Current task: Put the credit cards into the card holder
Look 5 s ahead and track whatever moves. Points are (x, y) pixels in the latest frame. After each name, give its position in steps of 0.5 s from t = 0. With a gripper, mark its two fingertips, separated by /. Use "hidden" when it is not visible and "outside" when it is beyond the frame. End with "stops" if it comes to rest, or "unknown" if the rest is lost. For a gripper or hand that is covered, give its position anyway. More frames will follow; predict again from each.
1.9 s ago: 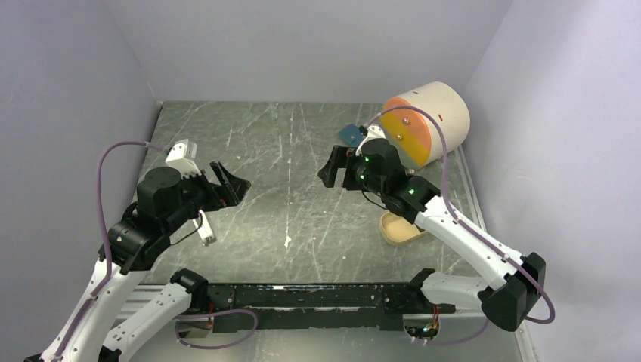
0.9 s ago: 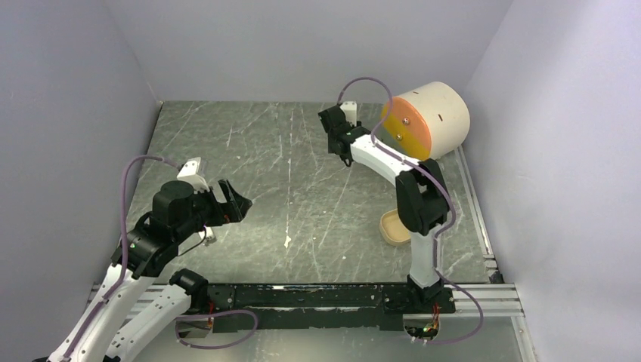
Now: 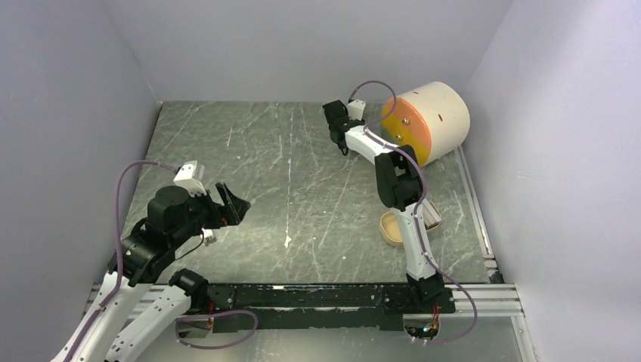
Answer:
blue card holder: hidden hidden hidden (328, 173) (302, 197) (295, 204) (293, 208) (291, 209) (289, 211) (284, 206) (278, 200)
robot's left gripper: (223, 205)/(248, 201) (222, 206)/(246, 201) (224, 210)/(247, 203) (238, 205)/(258, 197) (253, 207)/(270, 198) (254, 214)/(269, 203) (254, 204)/(265, 189) (266, 217)/(272, 199) (275, 211)/(276, 202) (267, 184)/(267, 184) (270, 192)/(270, 192)
robot's right gripper: (345, 138)/(354, 141) (349, 139)/(354, 141) (351, 153)/(351, 153) (325, 171)/(325, 171) (301, 183)/(301, 183) (296, 189)/(296, 189) (296, 189)/(296, 189) (294, 191)/(294, 191) (290, 189)/(290, 189) (303, 197)/(312, 179) (291, 184)/(300, 183)

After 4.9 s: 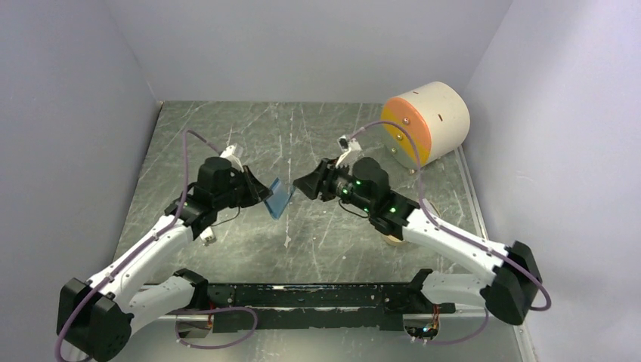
blue card holder: (278, 199) (276, 208) (281, 215) (283, 218) (284, 217) (281, 219) (277, 217) (275, 213) (281, 214) (287, 217) (287, 218)
robot's left gripper: (270, 191)/(271, 191) (267, 197)/(267, 197) (265, 211)/(266, 210) (267, 223)/(274, 220) (270, 219)/(277, 215) (266, 215)/(275, 211) (261, 211)/(269, 205) (260, 210)/(263, 208) (271, 218)/(271, 218) (272, 226)/(274, 224) (269, 219)/(272, 216)
robot's right gripper: (295, 182)/(304, 180) (273, 202)/(281, 204) (289, 212)/(292, 213) (293, 220)/(295, 220) (286, 221)/(289, 221) (282, 218)/(285, 218) (271, 211)/(275, 210) (268, 205)/(273, 205) (286, 210)/(293, 210) (294, 219)/(298, 220) (294, 220)/(299, 220)

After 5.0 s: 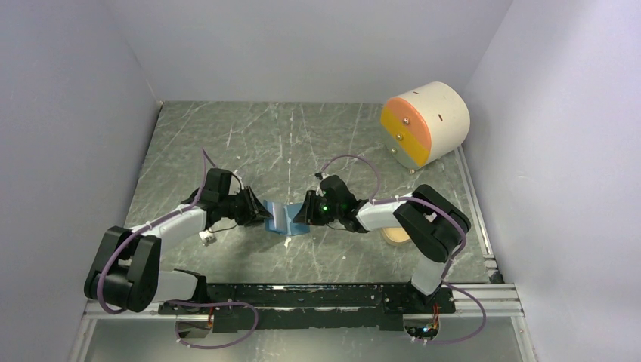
blue card holder: (286, 218) (285, 219) (288, 218) (291, 217) (298, 220) (301, 223) (298, 223) (293, 223) stops
robot's left gripper: (268, 219)/(272, 216) (269, 217)/(272, 215) (277, 213)/(278, 212) (283, 213)/(284, 212) (287, 217)/(288, 217) (289, 218)/(290, 218) (285, 217)/(286, 217) (281, 217)/(282, 216) (280, 217)/(281, 216) (280, 220)/(281, 219) (278, 222)/(282, 220)
robot's right gripper: (294, 220)/(299, 220) (294, 219)/(299, 220) (293, 219)/(298, 220) (290, 218)/(298, 219) (290, 204)/(300, 205) (293, 207)/(303, 207) (300, 208)/(310, 207) (297, 208)/(312, 206) (282, 222)/(300, 218) (290, 222)/(308, 217) (307, 227)/(318, 224)

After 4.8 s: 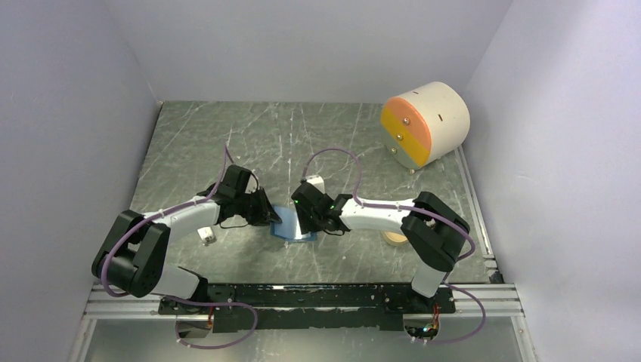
robot's right gripper: (303, 227)/(318, 223) (309, 226)/(318, 224) (309, 226)/(317, 224) (306, 228)/(315, 226) (297, 224)/(305, 222) (305, 224)/(312, 223) (321, 195)/(336, 193) (376, 182)/(394, 176) (408, 211)/(425, 201) (416, 217)/(431, 205) (419, 212)/(431, 202)

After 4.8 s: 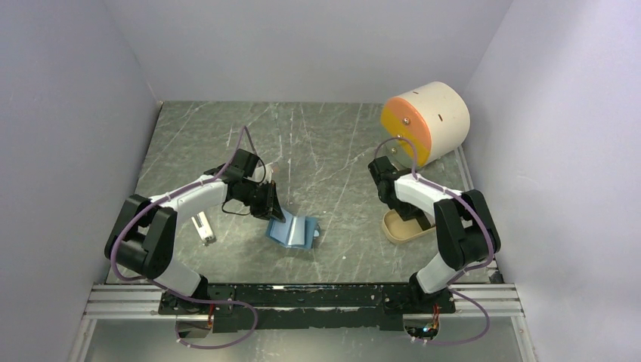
blue card holder: (292, 231) (292, 230) (292, 230) (293, 227) (304, 222) (311, 221) (309, 222) (306, 225) (309, 228) stops
black credit card: (420, 218) (420, 215) hidden (387, 181) (365, 187) (333, 203) (315, 215) (316, 220) stops
robot's left gripper: (285, 221)/(285, 221) (285, 220)/(286, 220) (285, 220)/(286, 219) (285, 219)/(286, 219) (294, 212)/(295, 212) (299, 219)/(303, 217) (293, 218)/(298, 216) (288, 223)/(290, 223) (293, 227)/(294, 227) (289, 227)/(294, 225) (287, 227)/(290, 225)
robot's right gripper: (419, 214)/(432, 203) (422, 209)/(429, 203) (424, 204)/(426, 201) (407, 197)/(407, 197) (370, 177)/(370, 177) (337, 200)/(337, 200) (310, 214)/(310, 214) (320, 217)/(320, 217) (316, 217)/(316, 217) (319, 217)/(319, 217) (322, 216)/(322, 216)

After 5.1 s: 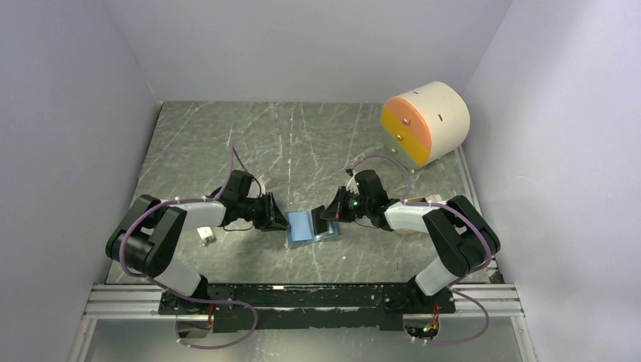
robot's right gripper: (322, 216)/(322, 216) (321, 217)/(321, 217) (319, 217)/(319, 217) (318, 217)/(318, 217) (320, 217)/(320, 217) (319, 218)/(319, 218) (318, 218)/(318, 218) (317, 222)/(317, 222) (313, 222)/(316, 223) (319, 223)/(324, 224) (309, 226)/(314, 228)

